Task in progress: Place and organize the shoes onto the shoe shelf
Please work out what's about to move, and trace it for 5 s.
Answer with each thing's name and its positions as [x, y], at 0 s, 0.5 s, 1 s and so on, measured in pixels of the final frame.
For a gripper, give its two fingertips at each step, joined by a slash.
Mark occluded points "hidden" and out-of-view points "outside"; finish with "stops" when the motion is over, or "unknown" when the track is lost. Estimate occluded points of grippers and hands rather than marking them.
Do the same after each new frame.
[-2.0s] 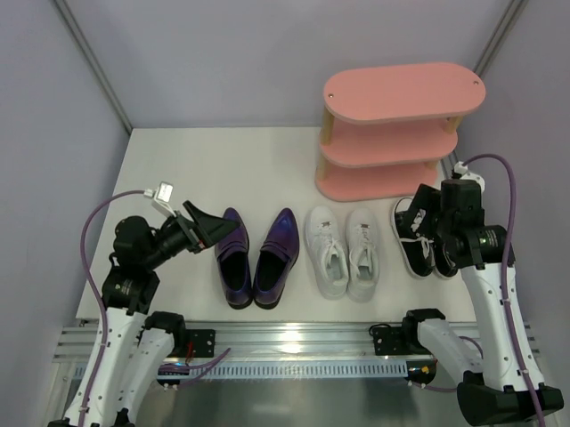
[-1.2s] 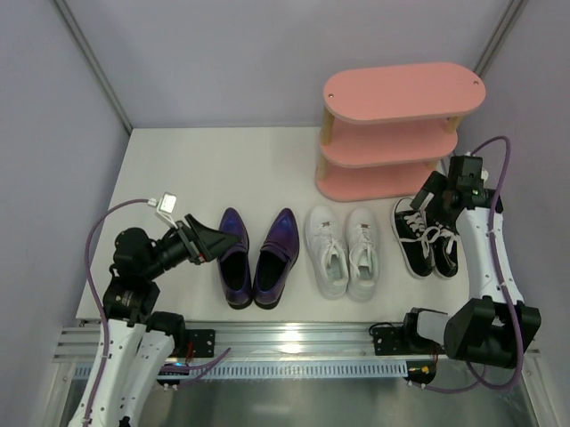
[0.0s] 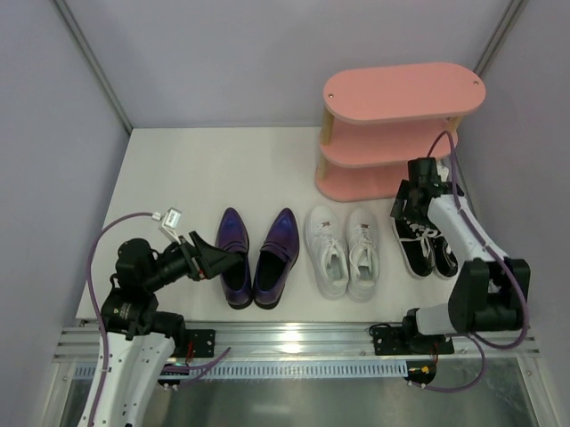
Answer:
white sneaker: [362, 254] [362, 254] [362, 254] [362, 253] [376, 235] [401, 193] [406, 166] [415, 143] [411, 144] [411, 144] [406, 144]
robot's left gripper: [226, 257]/[239, 255] [225, 256]/[239, 252] [225, 254]/[239, 248] [226, 252]/[240, 245] [226, 250]/[240, 243] [226, 251]/[240, 244] [225, 250]/[239, 246] stops
robot's right gripper: [402, 218]/[430, 227] [364, 235]/[393, 240] [353, 261]/[381, 266] [365, 266]/[369, 267] [378, 246]/[386, 247] [403, 205]/[413, 206] [407, 174]/[417, 175] [415, 147]/[425, 148] [412, 149]/[421, 151] [408, 146]/[424, 151] [420, 113]/[449, 123]

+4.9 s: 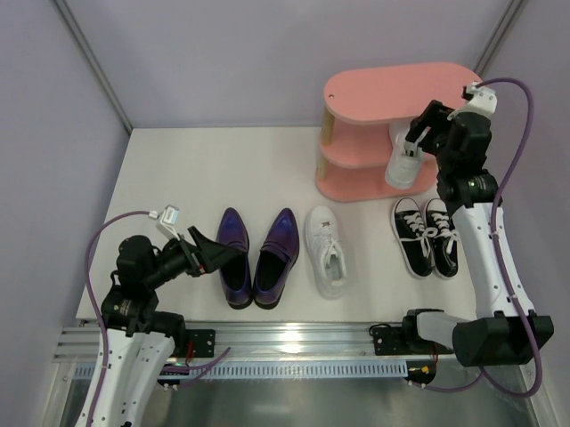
white sneaker: [406, 144] [406, 144] [406, 144] [414, 141] [422, 138] [428, 137] stops
white sneaker: [327, 252] [327, 252] [327, 252] [327, 252] [327, 252] [327, 252] [327, 252] [327, 252] [327, 252] [327, 253] [350, 225]
robot's right gripper: [415, 122]/[442, 131] [418, 142]/[447, 153] [395, 168]/[422, 175] [393, 165]/[414, 170] [421, 164]/[441, 167] [429, 159]/[447, 161] [433, 153]/[464, 160] [338, 240]/[367, 236] [315, 273]/[347, 267] [325, 273]/[339, 272] [348, 256]/[364, 254]

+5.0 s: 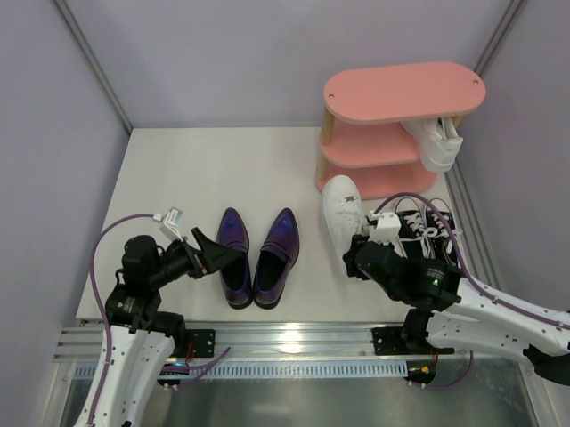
white sneaker: [432, 137] [432, 137] [421, 143] stops
white sneaker: [348, 226] [386, 199] [364, 179] [362, 189] [354, 152] [361, 136] [365, 135] stops
robot's left gripper: [224, 258]/[239, 252] [225, 257]/[239, 251] [224, 258]/[238, 253] [224, 257]/[238, 252] [223, 259]/[238, 254] [223, 261]/[238, 256] [223, 261]/[238, 256] [219, 239]/[235, 234] [226, 222]/[245, 216] [295, 164]/[295, 164] [322, 148]/[322, 148]
robot's right gripper: [348, 256]/[364, 254] [386, 233]/[406, 231] [369, 208]/[388, 204] [367, 216]/[385, 212] [348, 167]/[366, 169] [359, 147]/[376, 152] [360, 145]/[377, 148] [366, 129]/[401, 138] [417, 179]/[453, 193] [479, 175]/[479, 175] [443, 149]/[444, 149]

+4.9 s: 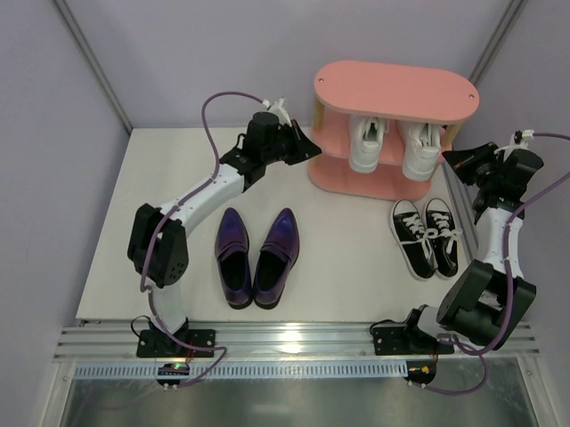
white sneaker: [420, 143] [420, 143] [420, 143] [413, 141] [405, 139] [403, 139] [399, 134] [397, 133] [400, 134] [408, 135] [411, 135]
white sneaker: [366, 135] [366, 135] [366, 135] [366, 135] [365, 135] [365, 135] [366, 133] [365, 133] [368, 133] [375, 135] [378, 136]
robot's left gripper: [319, 150]/[320, 150] [336, 126]/[336, 126] [333, 136]/[334, 136] [340, 137]/[341, 137] [343, 138]/[344, 138] [344, 130]/[344, 130] [343, 132]/[344, 132] [347, 133]/[348, 133] [349, 133]/[350, 133] [360, 137]/[360, 137] [348, 156]/[360, 151]
robot's right gripper: [445, 154]/[445, 154] [440, 142]/[440, 142] [448, 162]/[448, 162] [419, 153]/[419, 153] [419, 156]/[419, 156] [434, 155]/[434, 155] [417, 133]/[417, 133] [413, 136]/[413, 136] [410, 156]/[410, 156] [407, 186]/[408, 186] [414, 194]/[414, 194]

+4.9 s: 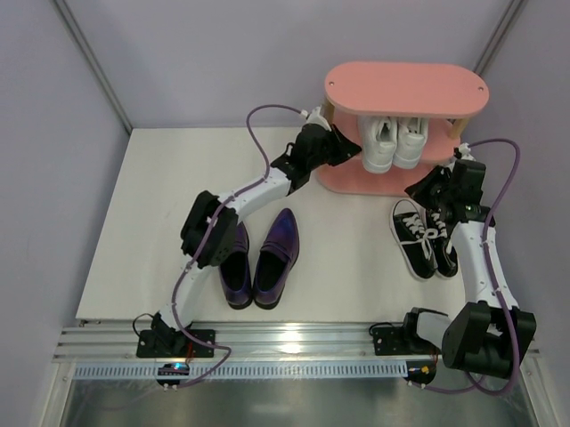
black canvas sneaker: [413, 239] [413, 239] [413, 239] [413, 239] [412, 239] [403, 234] [379, 223] [361, 208] stops
robot's left gripper: [359, 150]/[360, 149] [308, 171]/[332, 164] [265, 214]/[290, 208] [250, 233]/[274, 227] [245, 241]/[267, 236] [239, 245]/[262, 239] [229, 248]/[253, 241] [223, 251]/[249, 243] stops
robot's right gripper: [407, 190]/[407, 190] [428, 201]/[452, 219] [423, 230]/[441, 242] [414, 231]/[433, 241] [414, 233]/[425, 239] [411, 232]/[412, 233] [386, 220]/[387, 221] [363, 203]/[363, 204] [357, 190]/[374, 200] [358, 210]/[378, 217] [343, 230]/[362, 233]

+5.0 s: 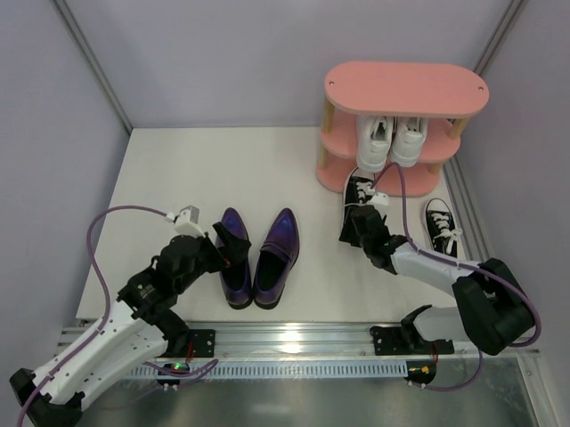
black canvas sneaker: [358, 205] [358, 201] [358, 197] [358, 189] [358, 182] [358, 181] [358, 181] [358, 180] [358, 180] [357, 177] [354, 170]
robot's right gripper: [344, 229]/[361, 233] [354, 226]/[355, 226] [358, 215]/[359, 215] [358, 201]/[359, 201] [363, 193]/[364, 193] [356, 188]/[377, 190] [371, 202]/[375, 203] [360, 228]/[360, 228] [359, 230]/[359, 230] [359, 218]/[359, 218] [367, 212]/[367, 212]

